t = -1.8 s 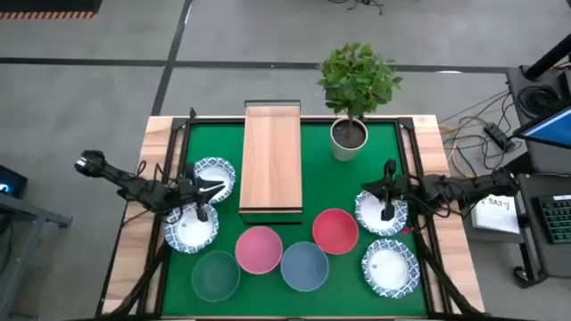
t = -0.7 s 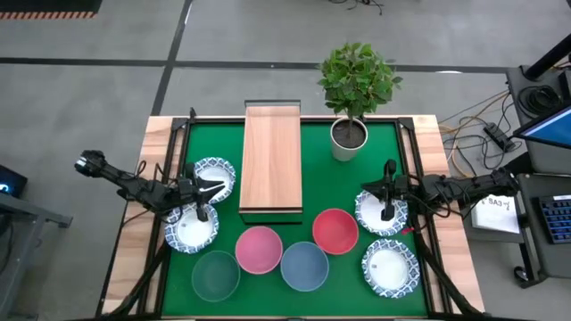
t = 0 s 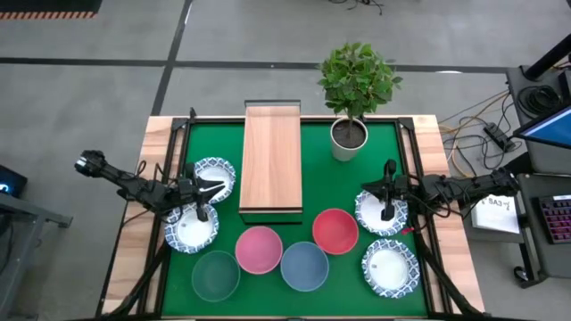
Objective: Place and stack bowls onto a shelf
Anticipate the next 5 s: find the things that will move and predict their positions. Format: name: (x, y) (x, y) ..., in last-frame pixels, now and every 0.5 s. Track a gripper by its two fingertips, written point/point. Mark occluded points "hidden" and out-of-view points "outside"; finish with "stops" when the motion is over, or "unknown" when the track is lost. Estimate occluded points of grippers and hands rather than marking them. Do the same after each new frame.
robot's left gripper: (224, 183)/(224, 185) (224, 183)/(224, 185) (223, 181)/(223, 183) (220, 178)/(220, 180) (221, 182)/(221, 184) (231, 188)/(231, 190) (215, 200)/(217, 202) (216, 202)/(219, 212) (220, 192)/(224, 199) (221, 194)/(224, 201) (221, 198)/(221, 199)
robot's right gripper: (359, 187)/(359, 187) (359, 187)/(359, 187) (360, 185)/(360, 185) (368, 168)/(368, 168) (366, 167)/(366, 167) (357, 180)/(357, 179) (353, 188)/(353, 188) stops

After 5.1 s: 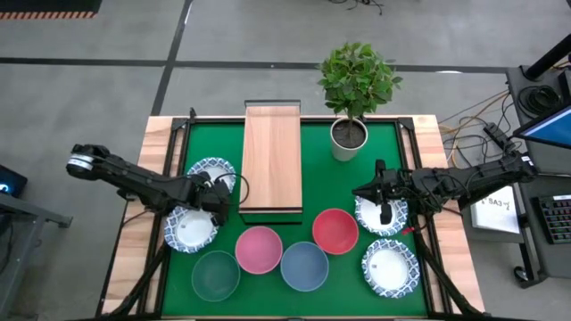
blue patterned paper bowl: (211, 180) (215, 174) (219, 137) (257, 130) (266, 124) (272, 126) stops
robot's left gripper: (221, 198)/(221, 199) (220, 185)/(220, 185) (225, 155)/(225, 155) (263, 153)/(263, 153) (269, 139)/(270, 139) (274, 136)/(277, 143) (273, 136)/(276, 148) (273, 178)/(274, 192) (266, 227)/(264, 241) (252, 206)/(251, 219) (251, 206)/(250, 218)
robot's right gripper: (352, 192)/(352, 192) (352, 192)/(352, 192) (352, 192)/(352, 192) (351, 193)/(351, 193) (351, 195)/(351, 195) (351, 195)/(351, 195) (351, 195)/(351, 195) (347, 205)/(347, 205) (335, 216)/(335, 216) (333, 221)/(333, 221) (330, 214)/(330, 214)

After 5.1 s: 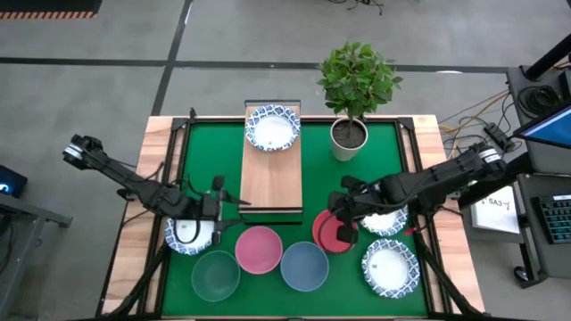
red bowl: (335, 231) (335, 231) (335, 231) (333, 231) (331, 229) (326, 221) (308, 208) (290, 195) (284, 187) (277, 179) (275, 175)
robot's right gripper: (330, 214)/(330, 214) (330, 219)/(330, 218) (326, 218)/(327, 208) (326, 214)/(326, 206) (328, 208)/(328, 208) (337, 197)/(337, 197) (322, 188)/(322, 188) (301, 173)/(301, 173) (293, 157)/(293, 157) (291, 157)/(291, 157) (286, 157)/(289, 153)

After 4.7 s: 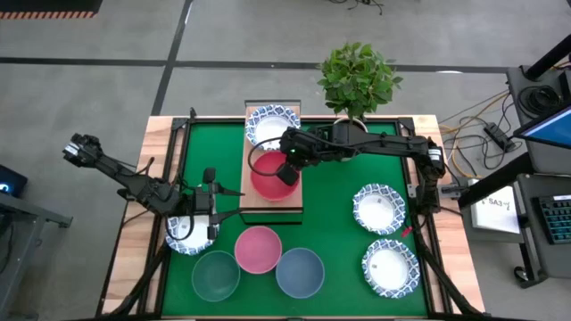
blue patterned paper bowl: (192, 227) (192, 227) (192, 227) (192, 227) (192, 227) (192, 227) (192, 227) (192, 227) (191, 226) (190, 224) (204, 202)
robot's left gripper: (245, 195)/(245, 208) (245, 196)/(245, 208) (245, 196)/(246, 209) (245, 195)/(247, 206) (203, 212)/(208, 220) (192, 239)/(193, 249) (192, 243)/(192, 252) (188, 247)/(189, 258) (189, 247)/(189, 255) (184, 245)/(184, 245) (197, 224)/(197, 224)
robot's right gripper: (288, 157)/(289, 156) (287, 156)/(291, 151) (312, 194)/(313, 189) (331, 207)/(332, 203) (336, 205)/(336, 201) (332, 208)/(333, 204) stops

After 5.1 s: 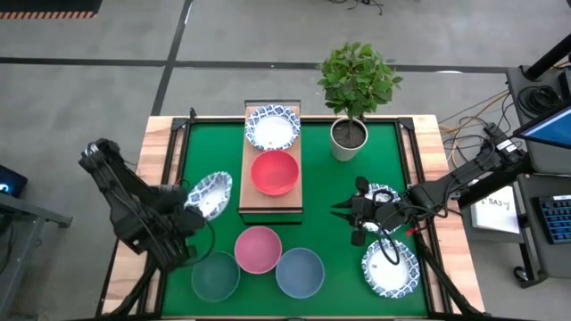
blue patterned paper bowl: (208, 197) (222, 149) (248, 124) (262, 115) (269, 114) (269, 121) stops
robot's left gripper: (202, 220)/(202, 220) (217, 173)/(217, 173) (239, 141)/(239, 141) (255, 133)/(255, 133) (255, 128)/(255, 131) (254, 125)/(254, 133) (246, 136)/(248, 142) (252, 157)/(253, 162) (248, 162)/(249, 166) (241, 160)/(242, 165) (240, 168)/(241, 173)
robot's right gripper: (330, 212)/(331, 208) (331, 215)/(331, 210) (328, 203)/(328, 199) (327, 198)/(328, 194) (327, 198)/(328, 194) (327, 198)/(328, 194) (329, 188)/(330, 184) (330, 189)/(330, 188) (333, 207)/(334, 207) (340, 219)/(341, 217) (329, 241)/(331, 233)

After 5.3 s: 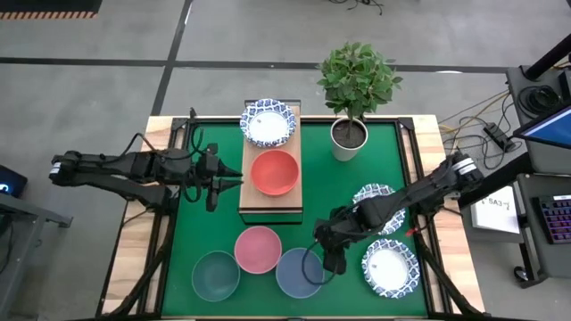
blue bowl: (300, 273) (300, 273) (301, 278) (302, 282) (302, 287) (284, 263) (274, 197) (278, 164) (276, 167) (276, 169) (273, 171)
robot's left gripper: (243, 176)/(243, 181) (241, 179)/(242, 184) (241, 192)/(242, 198) (243, 194)/(244, 200) (242, 194)/(244, 200) (242, 194)/(244, 200) (242, 194)/(243, 200) (234, 186)/(236, 192) stops
robot's right gripper: (323, 253)/(324, 246) (307, 254)/(308, 247) (302, 252)/(304, 246) (303, 248)/(303, 248) (303, 263)/(303, 263) (285, 233)/(285, 233) (284, 169)/(284, 169) (294, 144)/(294, 143) (290, 151)/(290, 151) (289, 151)/(290, 151) (286, 153)/(286, 153)

